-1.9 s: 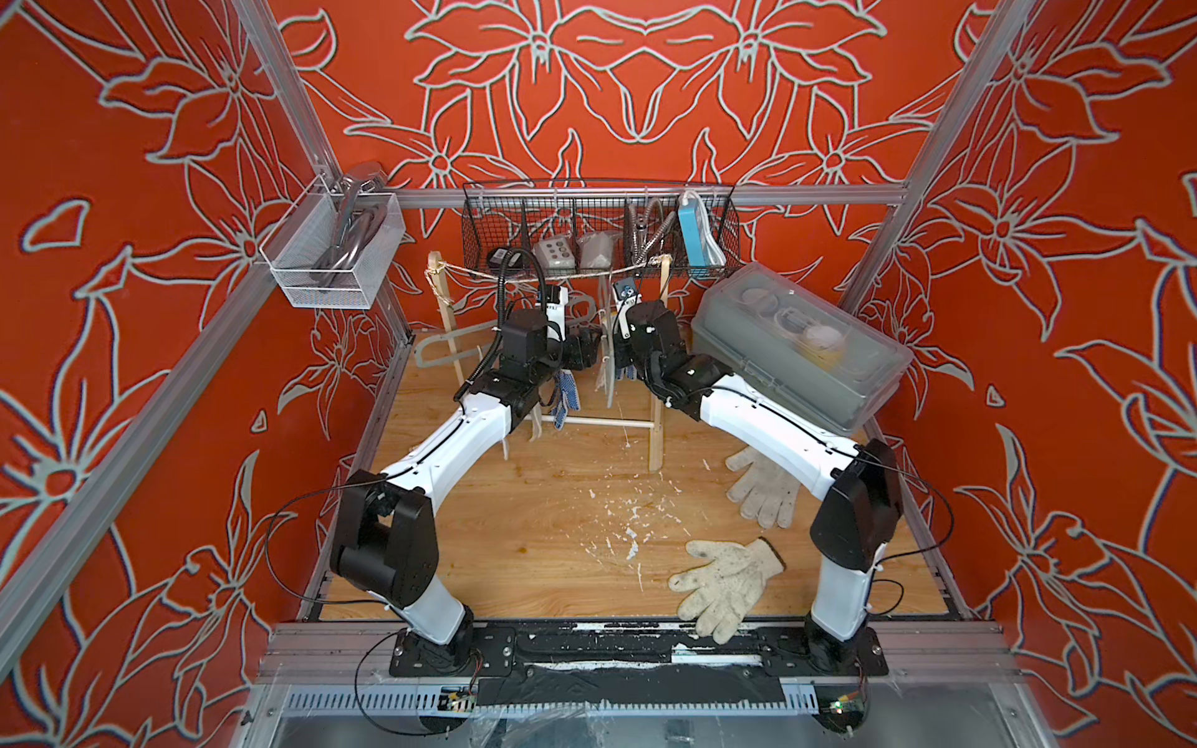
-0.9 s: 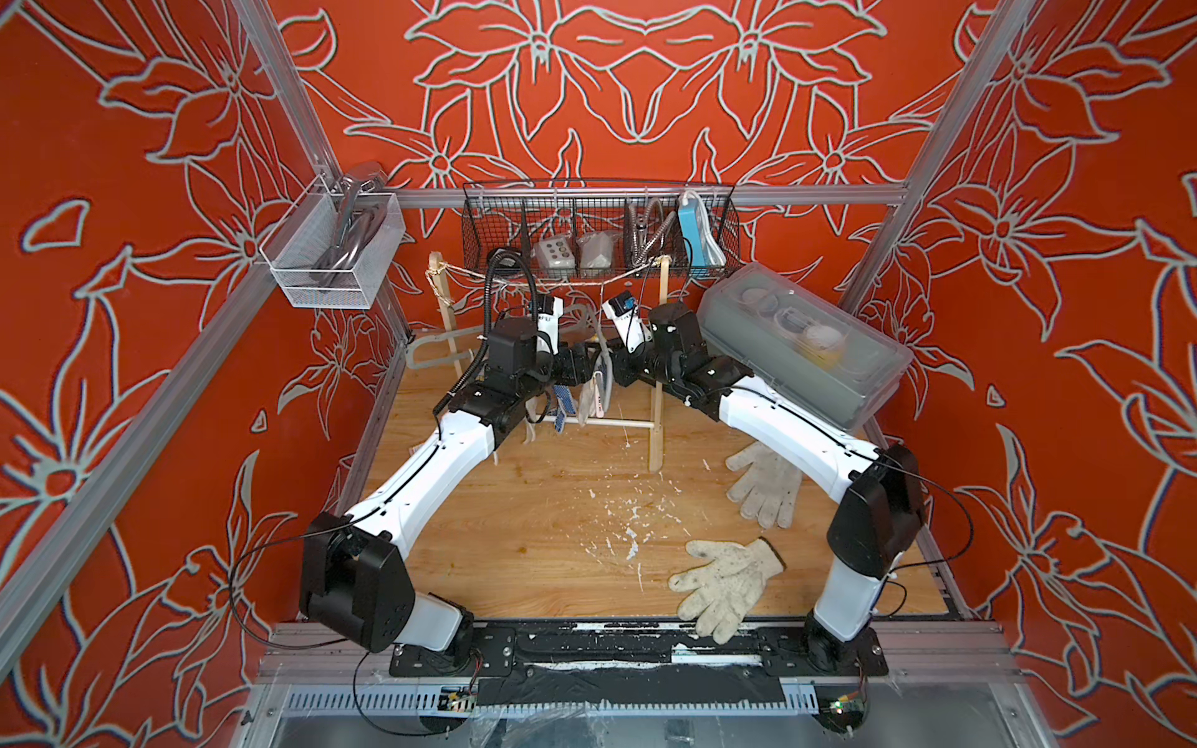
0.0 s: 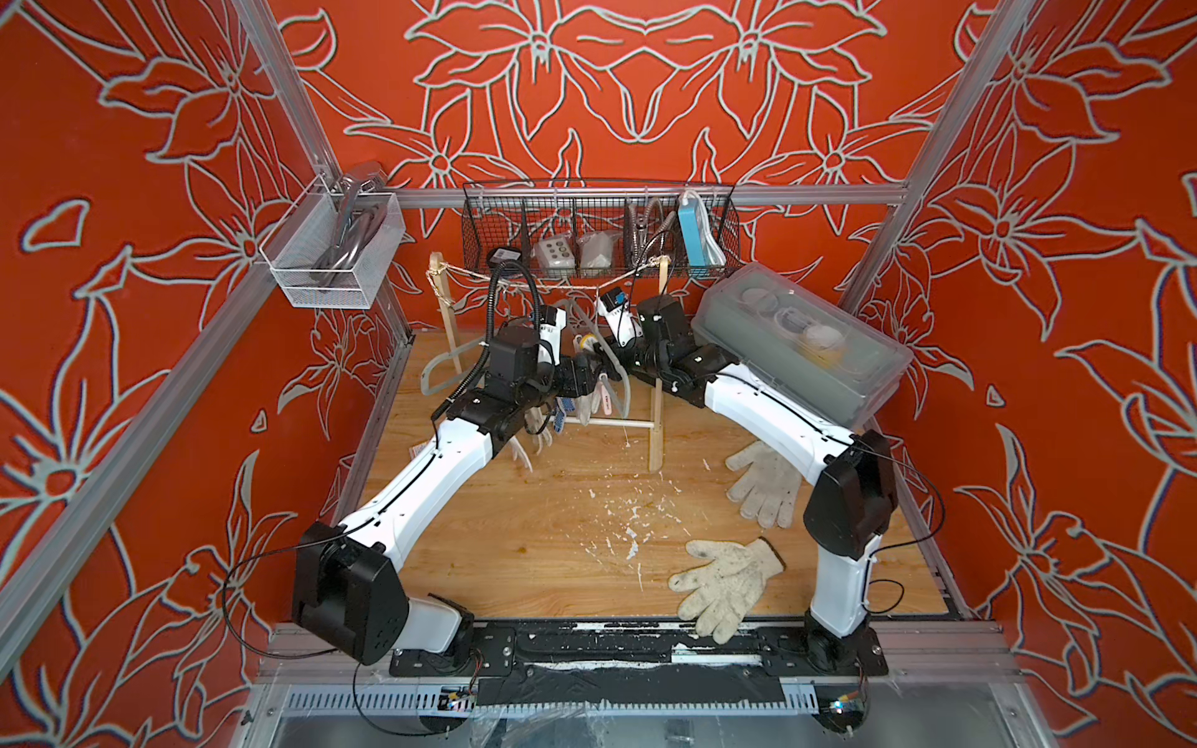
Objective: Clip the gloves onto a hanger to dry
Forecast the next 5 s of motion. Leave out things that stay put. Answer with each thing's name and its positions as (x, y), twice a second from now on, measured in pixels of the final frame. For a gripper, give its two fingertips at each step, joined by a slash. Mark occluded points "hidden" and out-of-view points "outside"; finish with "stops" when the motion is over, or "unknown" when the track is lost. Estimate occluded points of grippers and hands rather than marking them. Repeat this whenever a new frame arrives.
blue dotted glove: (591, 380) (588, 378) (598, 372) (615, 369) (624, 365) (629, 363) stops
gray clip hanger with pastel pegs: (595, 348) (582, 346) (586, 341) (596, 336) (603, 330) (607, 323) (610, 320) stops
gray clip hanger with gloves: (501, 350) (498, 350) (504, 350) (511, 345) (511, 331) (509, 311) (510, 307) stops
wooden drying rack with string: (556, 355) (556, 355) (556, 355) (560, 355) (563, 352) (560, 341) (562, 337) stops
robot's left gripper: (572, 360)/(602, 361) (551, 353)/(582, 354) (542, 346)/(573, 344) (551, 350)/(580, 348) (567, 339)/(594, 333) (584, 340)/(607, 335) (594, 333)/(616, 329) (604, 322)/(621, 320) (612, 317)/(625, 318) (622, 315)/(628, 316) (625, 314)/(628, 315)
robot's right gripper: (595, 347)/(596, 346) (590, 351)/(591, 350) (601, 345)/(602, 344) (625, 344)/(627, 343) (633, 341)/(635, 341) (639, 338)/(641, 338) (642, 339)/(643, 338) (644, 339)/(646, 338) stops

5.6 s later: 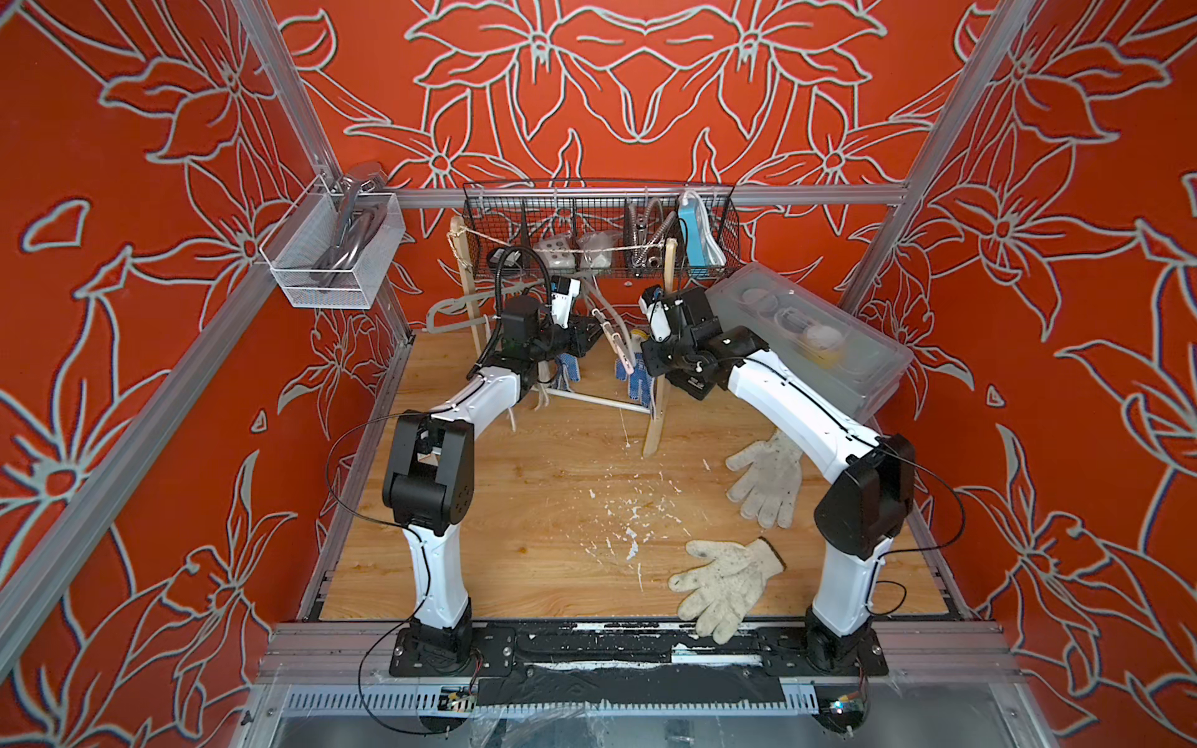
blue dotted glove: (636, 368) (627, 378) (608, 398) (601, 422) (591, 419) (593, 423) (596, 424) (600, 419) (606, 413) stops
robot's left gripper: (603, 322)/(608, 323) (586, 338)/(592, 340) (584, 355)/(589, 357) (583, 368)/(587, 371) (586, 369)/(590, 372) stops
robot's right gripper: (651, 348)/(652, 347) (641, 351)/(643, 351) (615, 367)/(617, 366) (607, 402)/(608, 401) (599, 397)/(600, 396) (602, 402)/(602, 400) (601, 402)/(602, 401) (604, 395)/(604, 393) stops

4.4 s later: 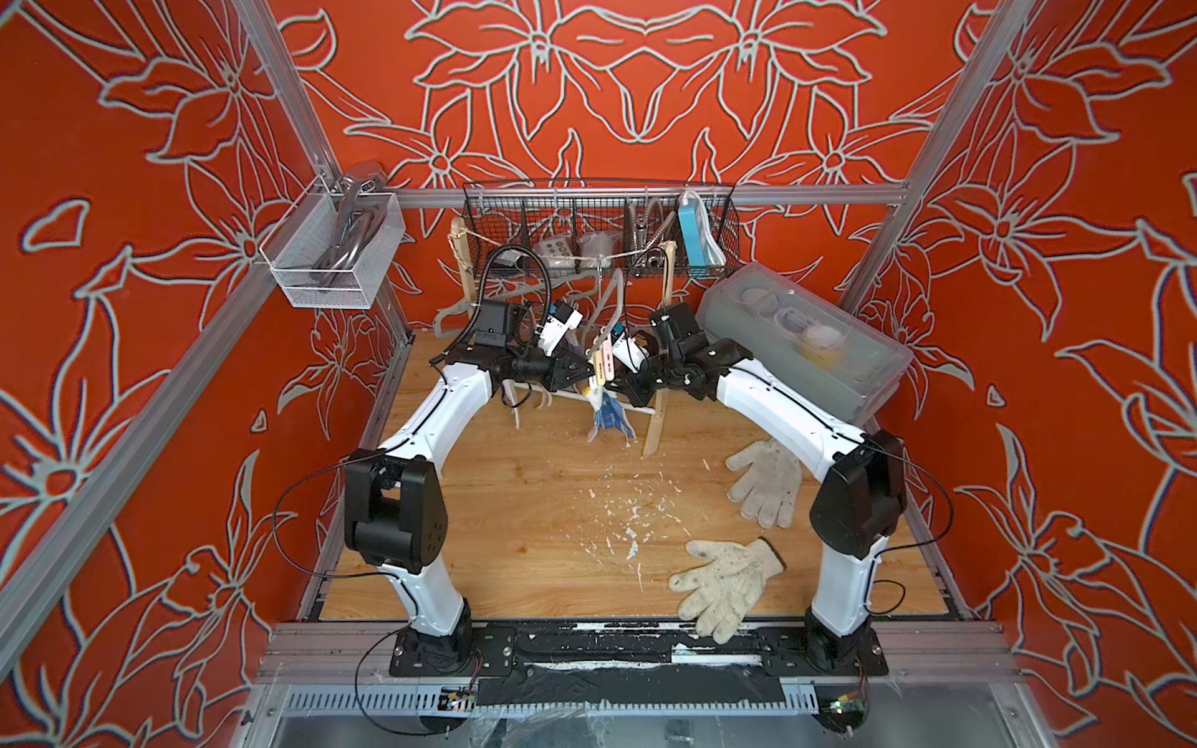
gray clip hanger with pastel pegs: (604, 324) (602, 325) (601, 327) (604, 327) (604, 327) (604, 327) (605, 327) (605, 327) (605, 327) (601, 327) (580, 329)

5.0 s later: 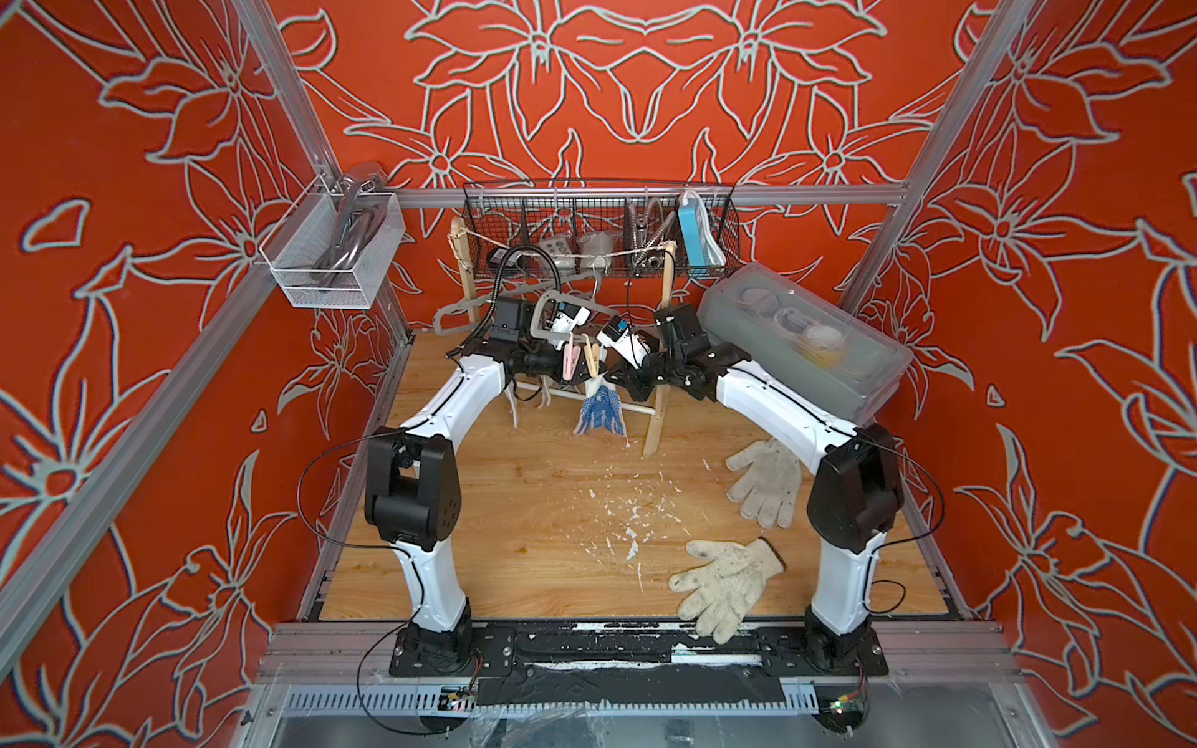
white glove with yellow cuff: (765, 481) (765, 481) (765, 481) (765, 481) (765, 481) (765, 481) (765, 481) (763, 477) (755, 452) (708, 433) (671, 415)
blue dotted glove: (600, 404) (608, 402) (620, 394) (623, 387) (619, 381) stops
robot's right gripper: (606, 377)/(607, 376) (609, 380)/(614, 372) (621, 392)/(636, 373) (660, 405)/(683, 389) (753, 423)/(782, 425) (786, 454)/(817, 462) (778, 454)/(800, 463) (786, 467)/(790, 469) (768, 424)/(769, 424) (709, 411)/(709, 411) (684, 400)/(684, 400)

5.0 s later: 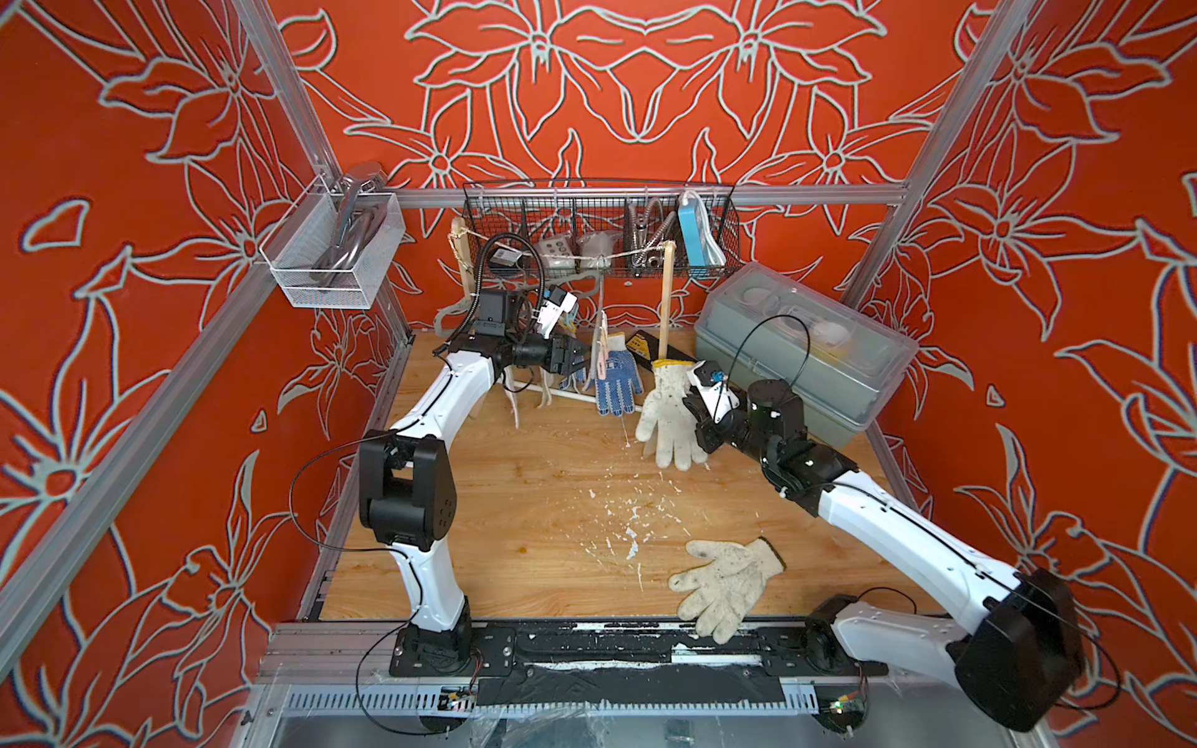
robot's left gripper: (588, 349)/(601, 355) (595, 340)/(605, 346) (592, 344)/(600, 351) (570, 353)/(578, 360) (570, 343)/(580, 349) (584, 335)/(592, 341) (606, 339)/(612, 345) (612, 330)/(617, 335) (619, 326)/(621, 328) (620, 328)/(621, 330) (609, 337)/(610, 338)
robot's right gripper: (684, 400)/(684, 400) (679, 395)/(679, 395) (679, 400)/(679, 400) (677, 404)/(678, 403) (675, 403)/(675, 403) (672, 405)/(672, 404) (670, 405)/(671, 405) (669, 406)/(670, 406) (668, 404)/(669, 404) (668, 406)/(668, 405) (658, 401)/(658, 401)

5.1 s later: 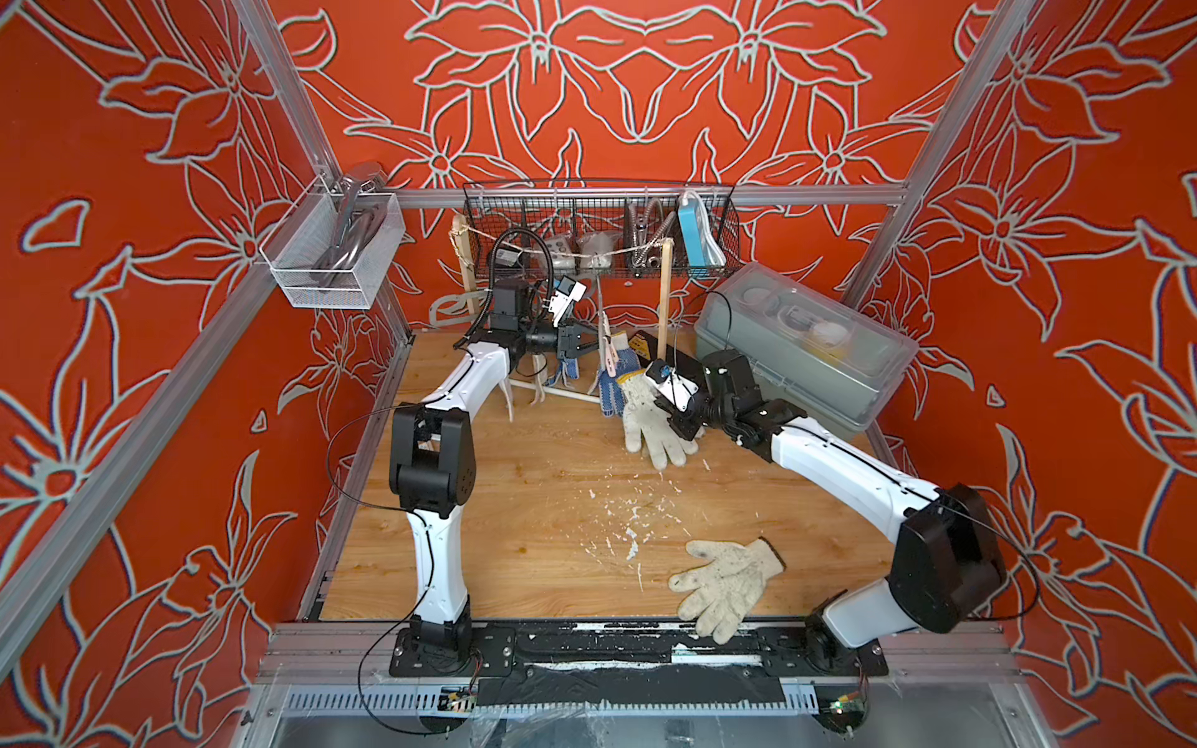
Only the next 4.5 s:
white glove with yellow cuff: (653, 419) (643, 410) (642, 406) (637, 402) (616, 394) (599, 387) stops
robot's left gripper: (607, 339)/(608, 340) (605, 344)/(606, 345) (605, 344)/(606, 345) (604, 345)/(605, 347) (599, 342)/(604, 346) (585, 344)/(593, 349) (563, 348)/(579, 356) (555, 368)/(573, 373) stops
robot's right gripper: (656, 402)/(656, 402) (646, 393)/(646, 393) (640, 387)/(640, 386) (633, 380)/(634, 380) (630, 382)/(631, 380) (627, 392)/(635, 378) (667, 442)/(686, 427) (747, 526)/(781, 537) (769, 568)/(793, 590) (766, 543)/(768, 544)

